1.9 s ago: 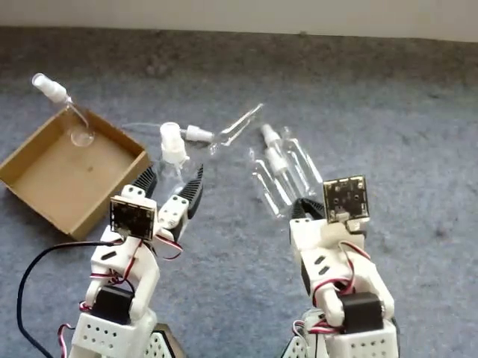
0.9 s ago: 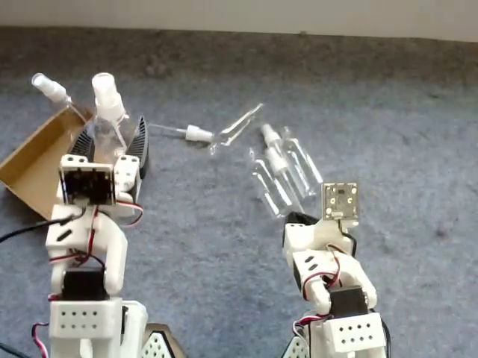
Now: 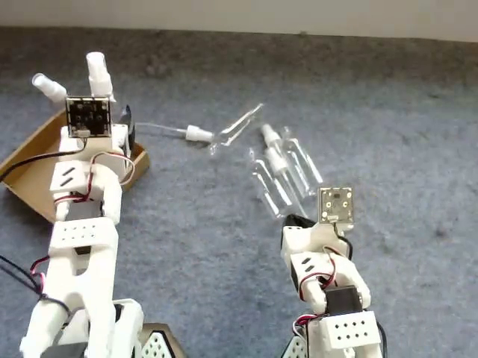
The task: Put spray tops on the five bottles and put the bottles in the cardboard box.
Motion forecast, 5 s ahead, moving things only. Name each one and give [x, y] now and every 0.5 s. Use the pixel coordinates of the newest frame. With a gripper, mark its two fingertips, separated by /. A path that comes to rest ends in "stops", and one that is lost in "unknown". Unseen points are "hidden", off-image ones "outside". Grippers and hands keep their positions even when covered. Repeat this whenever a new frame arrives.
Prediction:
clear bottle with white spray top: [103, 101] [102, 107] [100, 114] [100, 120] [101, 124] [123, 123] [160, 124] [202, 131] [229, 141] [237, 151] [231, 154]
left gripper: [84, 110]/[128, 105] [83, 115]/[126, 109] [83, 119]/[124, 113] [83, 124]/[123, 116] [84, 127]/[124, 119] [104, 126]/[147, 121] [141, 128]/[187, 126] [183, 132]/[231, 135] [210, 139]/[258, 144] [218, 145]/[270, 150] [211, 143]/[266, 148]
right gripper: [287, 216]/[291, 214] [287, 216]/[291, 214] [286, 216]/[291, 214] [286, 216]/[291, 214] [286, 216]/[291, 213] [271, 220]/[275, 217] [257, 201]/[260, 199] [238, 191]/[242, 189] [225, 199]/[229, 196] [231, 197]/[236, 195] [238, 197]/[242, 194]

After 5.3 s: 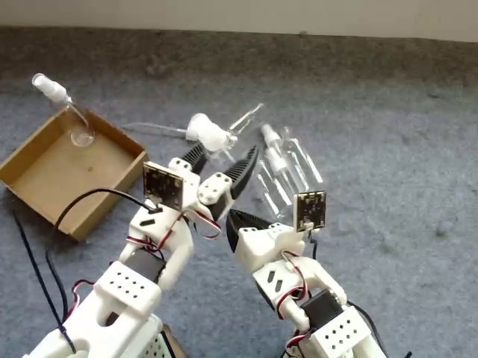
clear bottle with white spray top: [224, 151] [142, 125] [103, 106] [93, 100] [91, 117] [92, 140] [51, 145] [19, 148] [18, 145] stops
left gripper: [205, 140]/[256, 145] [123, 126]/[174, 119] [81, 108]/[131, 95] [75, 106]/[120, 96] [74, 120]/[117, 112] [75, 139]/[116, 131] [29, 149]/[74, 131] [0, 152]/[34, 131] [1, 150]/[33, 131] [2, 151]/[36, 132] [2, 149]/[34, 127]

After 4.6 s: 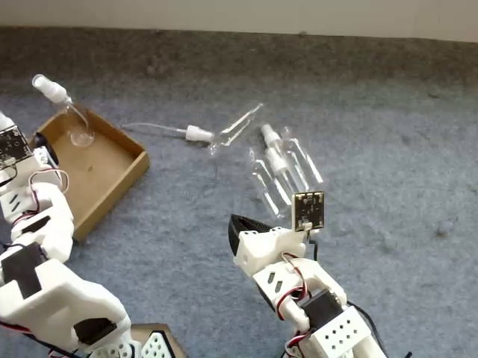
clear bottle with white spray top: [21, 143] [19, 142] [20, 142] [25, 139] [29, 137] [34, 134] [36, 141] stops
left gripper: [2, 151]/[37, 132] [2, 149]/[33, 126] [2, 150]/[34, 128] [6, 146]/[39, 126] [10, 143]/[44, 124] [14, 139]/[49, 122] [17, 145]/[52, 127] [19, 147]/[53, 129] [19, 147]/[53, 128] [17, 148]/[54, 128] [16, 149]/[57, 129]

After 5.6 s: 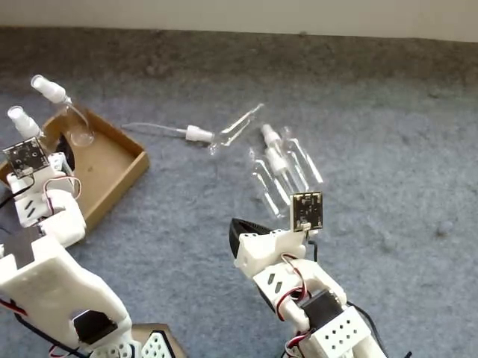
clear bottle without top: [270, 186] [270, 186] [270, 186] [270, 186] [270, 186] [270, 186] [270, 186] [268, 188] [252, 199] [232, 206] [217, 203]
left gripper: [16, 151]/[61, 132] [12, 150]/[62, 134] [29, 171]/[80, 155] [76, 164]/[130, 158] [151, 157]/[200, 164] [221, 157]/[259, 171] [240, 159]/[276, 169] [245, 165]/[280, 174] [237, 172]/[272, 182] [230, 178]/[264, 189] [224, 170]/[259, 183]
right gripper: [230, 220]/[233, 218] [230, 220]/[233, 218] [230, 220]/[233, 218] [230, 220]/[233, 218] [280, 211]/[283, 209] [347, 198]/[351, 198] [348, 198]/[352, 198] [346, 198]/[349, 197] stops

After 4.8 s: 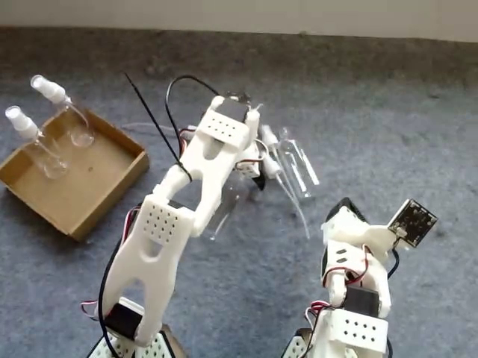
clear bottle without top: [219, 204] [215, 201] [215, 201] [215, 201] [215, 201] [215, 201] [215, 201] [216, 200] [216, 198] [217, 191] [219, 175]
left gripper: [228, 178]/[262, 190] [217, 157]/[254, 172] [205, 177]/[244, 194] [194, 196]/[234, 216] [195, 196]/[234, 217] [200, 192]/[238, 213] [205, 187]/[241, 208] [206, 188]/[239, 209] [207, 189]/[236, 210] [207, 183]/[236, 205] [207, 166]/[239, 190]

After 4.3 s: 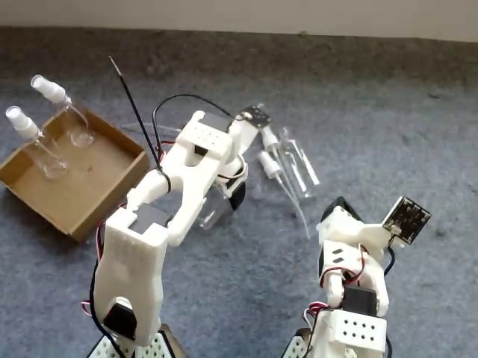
clear bottle without top: [217, 197] [218, 181] [220, 166] [195, 179] [170, 189] [164, 181] [170, 161] [161, 157] [164, 153] [173, 153] [185, 157]
left gripper: [208, 189]/[235, 211] [207, 173]/[238, 196] [207, 156]/[241, 181] [172, 169]/[220, 195] [146, 176]/[203, 201] [147, 163]/[201, 185] [151, 150]/[203, 161] [140, 151]/[198, 153] [140, 150]/[198, 147] [150, 148]/[207, 146] [166, 147]/[220, 153]
right gripper: [338, 197]/[342, 196] [338, 197]/[342, 196] [338, 197]/[342, 196] [338, 197]/[342, 196] [338, 197]/[342, 196] [335, 197]/[339, 196] [330, 196]/[334, 195] [329, 198]/[333, 197] [327, 202]/[331, 201] [329, 195]/[333, 194] [319, 175]/[324, 173]

